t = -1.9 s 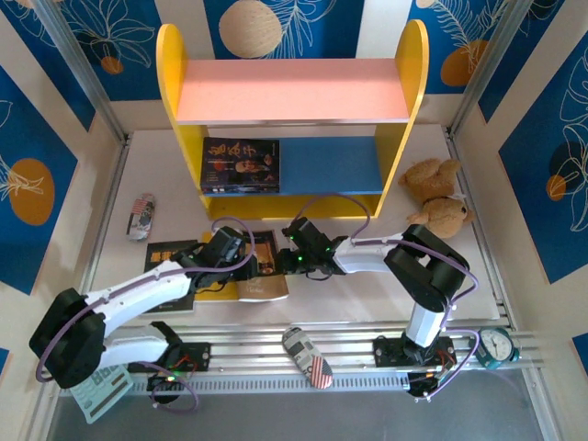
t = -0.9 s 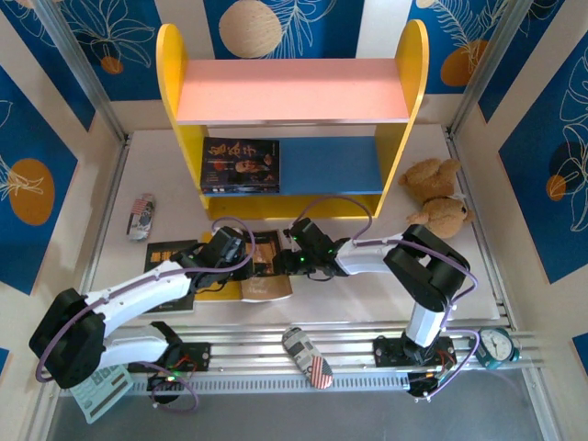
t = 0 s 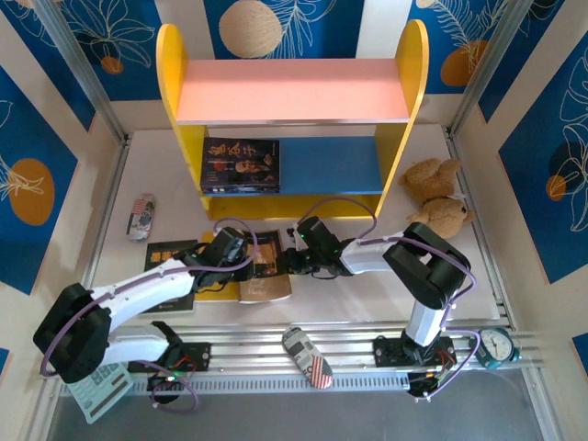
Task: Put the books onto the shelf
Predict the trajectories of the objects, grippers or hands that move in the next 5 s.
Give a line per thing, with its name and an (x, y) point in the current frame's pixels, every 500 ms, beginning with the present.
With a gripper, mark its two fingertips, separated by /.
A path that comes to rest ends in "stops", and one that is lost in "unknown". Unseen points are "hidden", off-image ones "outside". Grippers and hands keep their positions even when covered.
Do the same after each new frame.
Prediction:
brown and black book: (265, 266) (265, 262) (264, 227) (275, 155) (277, 73) (276, 45) (268, 48) (254, 53) (239, 53) (230, 52) (257, 64)
robot's left gripper: (239, 268)/(250, 268) (244, 263)/(248, 263) (246, 239)/(249, 240) (250, 158)/(254, 158) (251, 72)/(255, 72) (249, 50)/(253, 49) (253, 57)/(258, 56) (237, 70)/(240, 68) (229, 72)/(233, 70) (218, 73)/(222, 71) (199, 88)/(214, 80)
robot's right gripper: (276, 267)/(282, 267) (277, 268)/(286, 268) (303, 255)/(313, 256) (326, 183)/(342, 184) (313, 131)/(329, 140) (301, 103)/(310, 116) (278, 93)/(287, 108) (269, 85)/(275, 103) (267, 85)/(270, 97) (270, 82)/(271, 84) (292, 82)/(293, 84)

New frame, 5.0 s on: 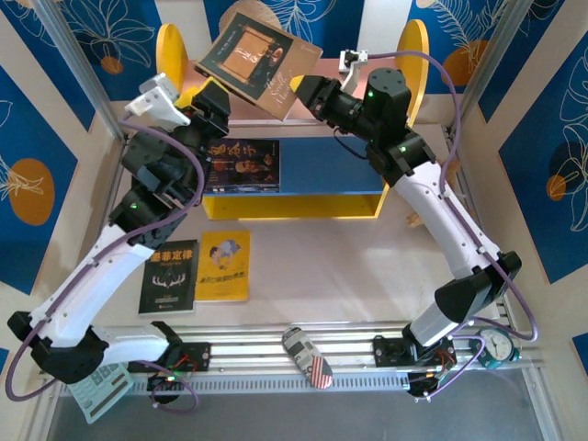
brown and black book: (259, 65) (253, 76) (244, 85) (238, 88) (236, 89) stops
robot's left gripper: (196, 88)/(212, 79) (160, 66)/(183, 60) (192, 90)/(212, 88) (196, 101)/(216, 99) (193, 102)/(212, 100) (194, 102)/(213, 100) (195, 112)/(211, 110) (195, 113)/(211, 110) (187, 105)/(208, 102) (197, 92)/(221, 92) (193, 96)/(219, 99)
robot's right gripper: (293, 83)/(295, 85) (288, 80)/(290, 82) (280, 90)/(282, 92) (271, 89)/(275, 92) (279, 78)/(289, 86) (275, 90)/(287, 94) (270, 96)/(284, 99) (267, 93)/(281, 96) (265, 94)/(279, 97) (258, 110)/(275, 109) (257, 121)/(277, 119)

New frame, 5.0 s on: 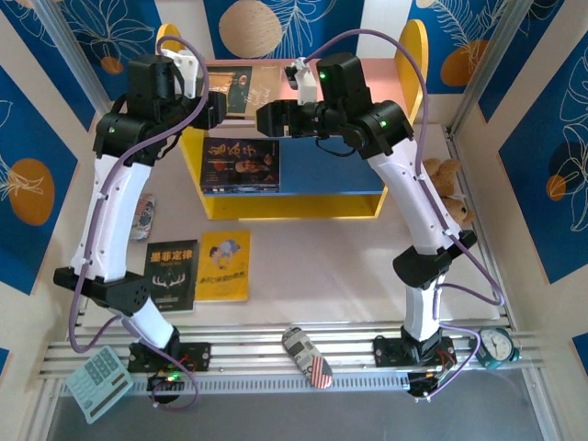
robot's left gripper: (193, 96)/(219, 100) (195, 106)/(220, 108) (207, 116)/(231, 120) (208, 120)/(232, 123) (187, 107)/(215, 109) (196, 103)/(225, 107) (204, 98)/(235, 104) (211, 101)/(239, 105) (228, 118)/(254, 124) (222, 123)/(249, 129) (214, 107)/(244, 113)
robot's right gripper: (257, 121)/(277, 119) (258, 124)/(280, 122) (258, 120)/(280, 118) (259, 111)/(279, 111) (257, 101)/(275, 103) (256, 98)/(274, 101) (257, 98)/(274, 101) (257, 99)/(274, 102) (253, 108)/(270, 109) (258, 111)/(277, 111) (261, 107)/(282, 107)

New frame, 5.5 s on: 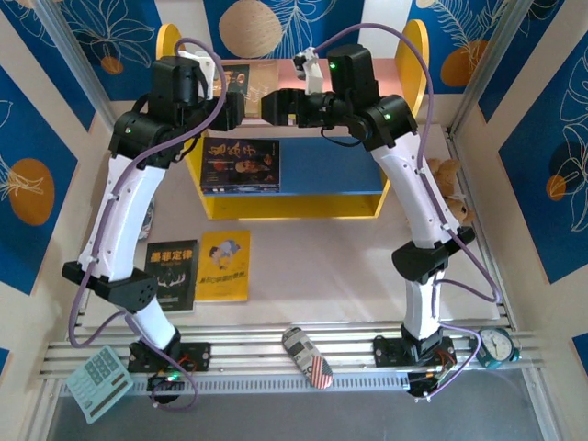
robot's left gripper: (206, 98)/(236, 101) (199, 97)/(229, 98) (201, 98)/(230, 99) (199, 98)/(229, 99) (199, 98)/(229, 99) (198, 100)/(227, 101) (197, 102)/(226, 103) (196, 102)/(225, 103) (196, 104)/(225, 106) (196, 104)/(225, 106) (191, 103)/(220, 105)
robot's right gripper: (259, 110)/(280, 109) (254, 110)/(274, 109) (243, 121)/(264, 119) (245, 132)/(265, 132) (265, 124)/(283, 127) (262, 118)/(275, 127) (261, 114)/(272, 125) (260, 114)/(267, 125) (265, 118)/(269, 129) (267, 118)/(268, 123) (268, 122)/(269, 124)

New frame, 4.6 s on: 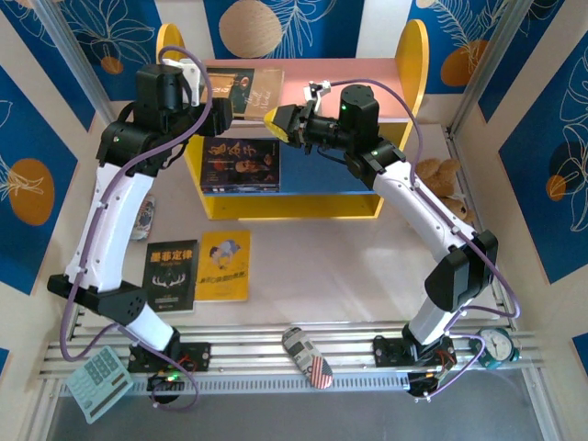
brown and black book: (235, 95) (237, 95) (241, 96) (243, 97) (248, 98) (252, 97) (254, 97) (252, 97) (248, 96) (243, 94) (240, 93)
robot's left gripper: (195, 105)/(224, 106) (189, 103)/(219, 104) (189, 103)/(219, 105) (191, 103)/(221, 105) (189, 108)/(219, 111) (192, 107)/(223, 109) (194, 108)/(227, 110) (192, 116)/(223, 117) (181, 118)/(215, 119) stops
robot's right gripper: (267, 119)/(268, 122) (268, 123)/(269, 125) (274, 126)/(275, 127) (275, 129)/(276, 130) (282, 128)/(283, 129) (284, 128)/(284, 129) (286, 128)/(287, 129) (285, 121)/(286, 123) (271, 115)/(272, 117) (274, 118)/(275, 119) (271, 121)/(274, 124)

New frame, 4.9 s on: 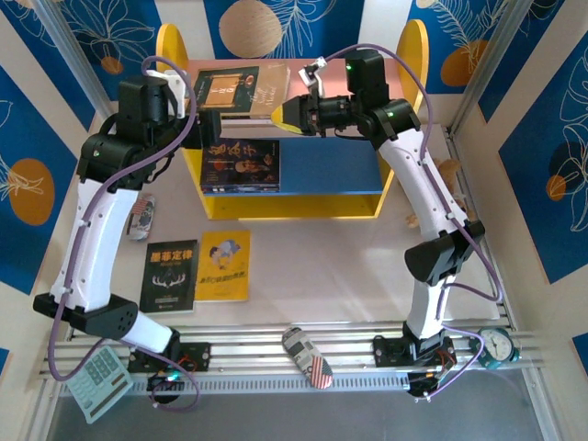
brown and black book: (240, 93) (240, 95) (241, 97) (241, 97) (241, 97) (243, 97) (249, 96) (252, 95) stops
robot's left gripper: (177, 117)/(212, 118) (175, 114)/(210, 115) (179, 112)/(214, 113) (179, 112)/(214, 113) (179, 111)/(215, 112) (184, 113)/(221, 115) (195, 111)/(231, 114) (198, 112)/(234, 115) (197, 106)/(235, 110) (201, 107)/(238, 111) (199, 111)/(236, 115)
robot's right gripper: (272, 120)/(273, 122) (274, 121)/(282, 127) (283, 117)/(297, 120) (279, 109)/(300, 109) (279, 102)/(302, 101) (274, 105)/(296, 103) (273, 106)/(295, 104) (275, 105)/(301, 100) (276, 108)/(302, 100) (272, 109)/(298, 100) (271, 108)/(297, 99)

